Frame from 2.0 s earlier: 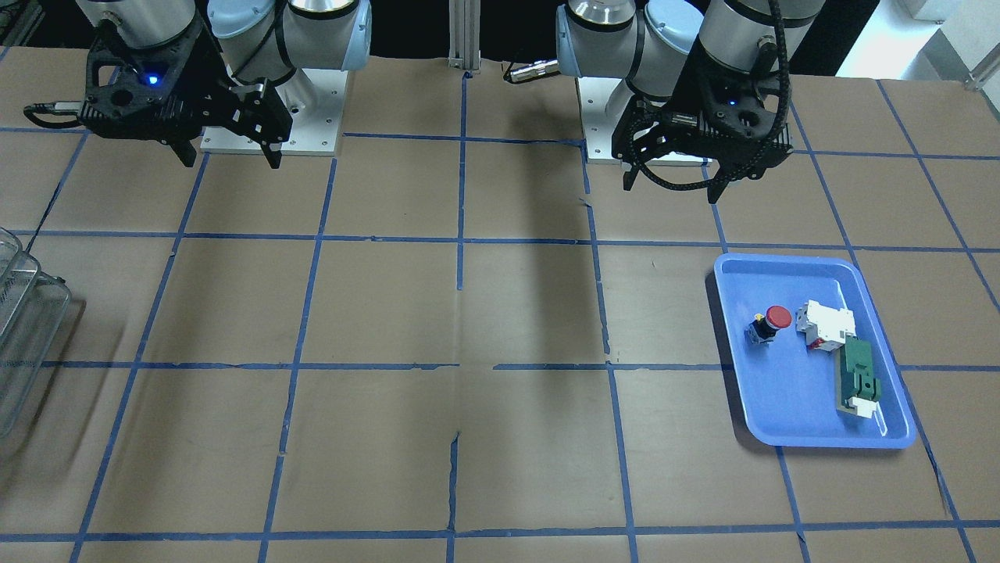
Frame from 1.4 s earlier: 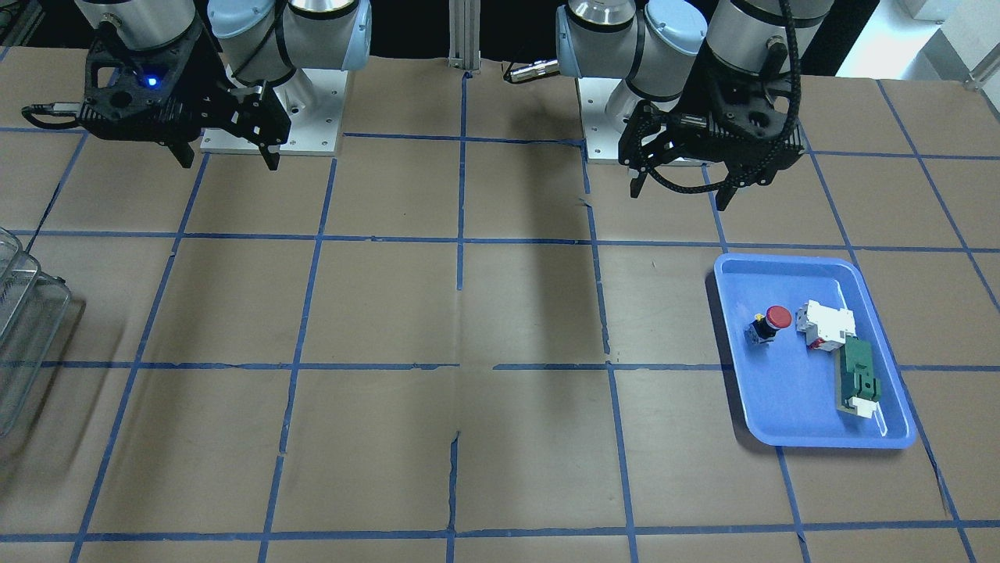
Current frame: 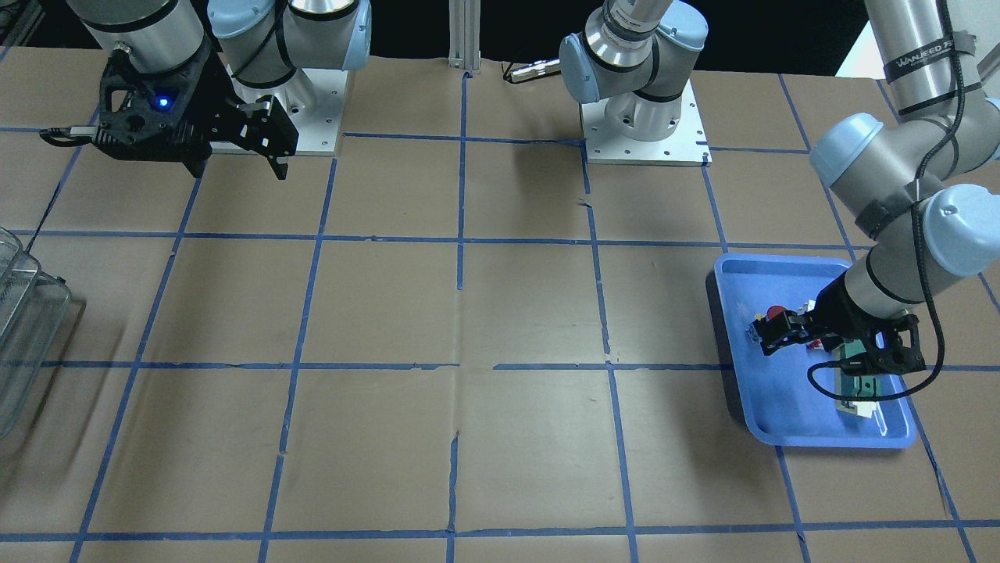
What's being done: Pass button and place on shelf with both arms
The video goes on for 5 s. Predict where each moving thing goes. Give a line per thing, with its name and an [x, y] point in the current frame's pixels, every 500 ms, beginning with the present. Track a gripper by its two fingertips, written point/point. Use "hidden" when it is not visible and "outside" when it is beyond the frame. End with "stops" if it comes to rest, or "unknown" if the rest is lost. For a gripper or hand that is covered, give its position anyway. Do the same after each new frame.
red push button: [769, 324] [769, 324] [769, 324] [767, 321] [765, 315] [659, 301] [529, 285] [423, 268] [368, 250] [328, 233] [314, 218]
robot's left gripper: [819, 344]/[764, 347] [800, 319]/[751, 322] [796, 318]/[749, 319] [786, 320]/[756, 321] [780, 314]/[758, 314] [715, 297]/[695, 298] [552, 287]/[536, 295] [412, 248]/[395, 254] [364, 238]/[347, 246] [345, 223]/[329, 234] [333, 206]/[317, 218]
robot's right gripper: [280, 175]/[202, 173] [274, 181]/[198, 177] [259, 184]/[184, 177] [258, 185]/[182, 179] [256, 187]/[180, 181] [242, 212]/[166, 203] [223, 235]/[171, 215] [210, 247]/[203, 212] [199, 271]/[217, 222] [223, 265]/[242, 208] [249, 232]/[263, 173]

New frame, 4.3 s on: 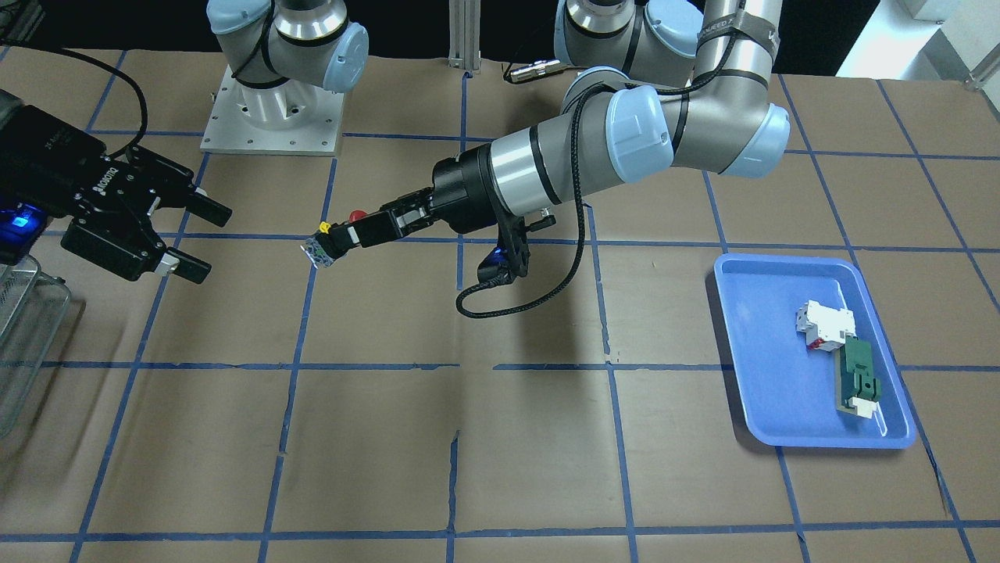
red push button: [333, 238] [319, 223] [309, 212] [309, 211] [308, 210] [308, 209] [309, 209] [309, 208] [309, 204] [308, 199] [307, 194]
robot's left gripper: [349, 226]/[332, 236] [336, 211]/[321, 223] [331, 204]/[315, 217] [330, 202]/[315, 215] [330, 201]/[314, 213] [331, 202]/[315, 214] [332, 203]/[316, 216] [332, 202]/[316, 215] [331, 199]/[315, 212] [330, 194]/[314, 206] [328, 187]/[312, 199]
robot's right gripper: [213, 273]/[234, 217] [241, 246]/[256, 186] [253, 215]/[268, 161] [260, 215]/[275, 163] [252, 237]/[274, 180] [272, 247]/[290, 188] [288, 244]/[302, 185] [293, 244]/[307, 185] [296, 243]/[311, 183] [299, 241]/[314, 181] [306, 236]/[319, 176]

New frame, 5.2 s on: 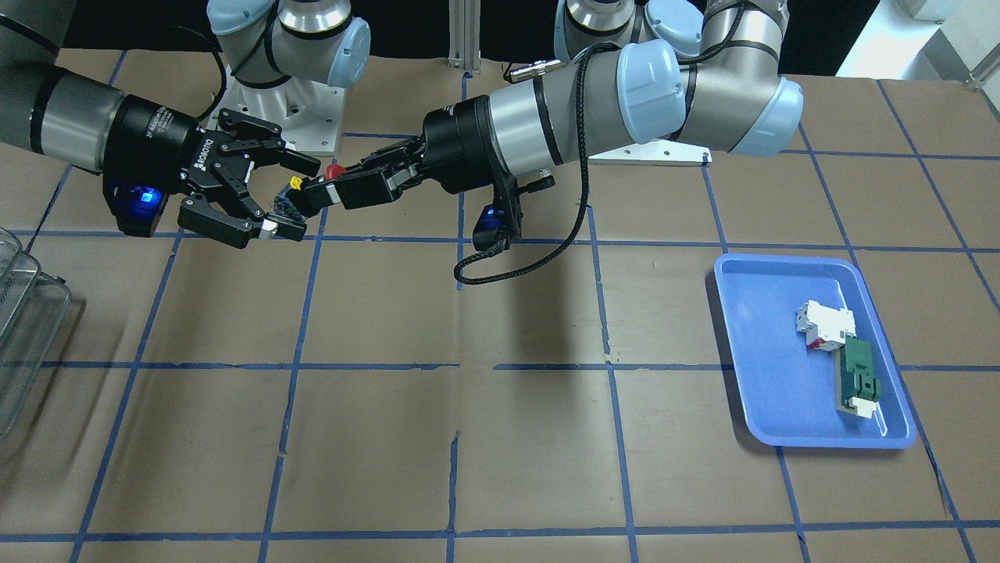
red push button: [306, 192] [306, 188] [306, 184] [307, 180] [308, 178] [308, 177] [308, 175] [309, 171] [314, 164] [319, 156] [305, 155]
robot's left gripper: [328, 186]/[312, 198] [327, 184]/[311, 195] [327, 178]/[311, 190] [328, 173]/[313, 184] [329, 172]/[313, 183] [329, 172]/[314, 183] [329, 172]/[314, 183] [329, 171]/[313, 182] [332, 161]/[317, 171] [342, 154]/[327, 163] [350, 149]/[327, 165]
robot's right gripper: [307, 233]/[320, 173] [307, 223]/[321, 163] [310, 220]/[323, 161] [310, 214]/[324, 155] [313, 205]/[327, 147] [318, 205]/[331, 148] [332, 201]/[341, 145] [337, 201]/[345, 148] [341, 199]/[348, 150] [351, 184]/[353, 168] [351, 179]/[351, 174]

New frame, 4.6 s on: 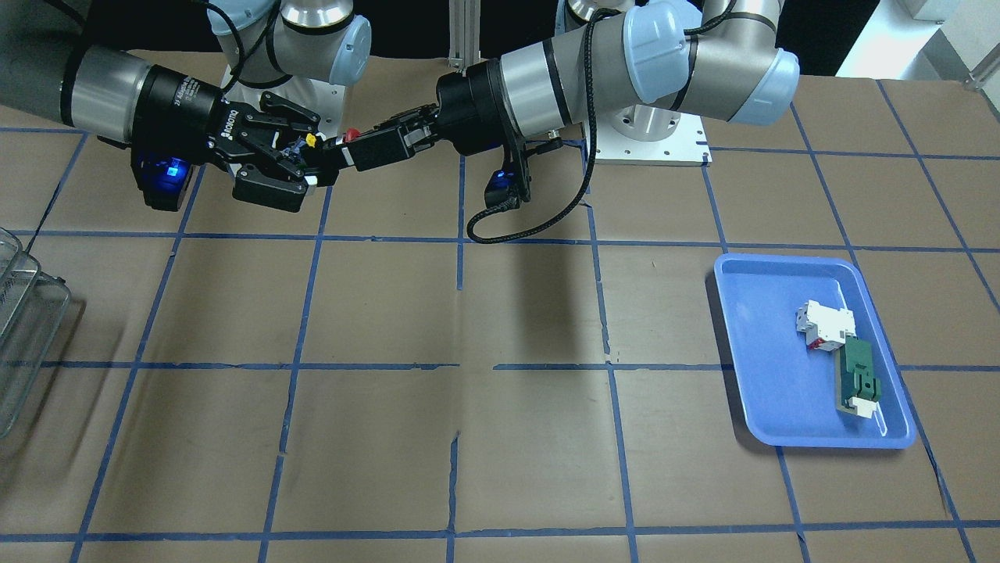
red push button: [320, 155] [301, 155] [282, 156] [262, 156] [178, 183] [94, 207] [30, 214] hidden hidden hidden hidden
robot's left gripper: [342, 154]/[328, 163] [353, 147]/[327, 165] [364, 144]/[336, 166] [406, 170]/[390, 193] [443, 251]/[426, 281] [484, 290]/[445, 320] [563, 242]/[499, 252] [618, 228]/[549, 212] [669, 205]/[597, 191] [701, 208]/[629, 199] [697, 212]/[625, 205]
robot's right gripper: [350, 183]/[352, 168] [351, 178]/[351, 175] [348, 179]/[349, 177] [304, 197]/[304, 195] [202, 228]/[202, 226] [65, 252]/[64, 250] outside outside outside outside outside

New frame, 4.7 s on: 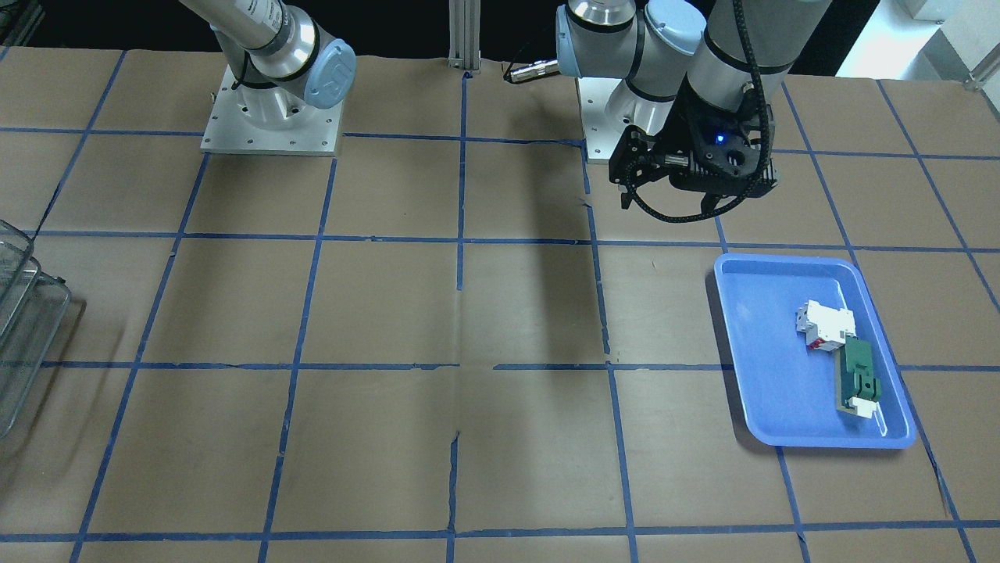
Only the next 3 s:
robot's right gripper: outside outside outside [27, 291]/outside [194, 223]/[111, 221] [268, 175]/[188, 173] [271, 171]/[191, 169]

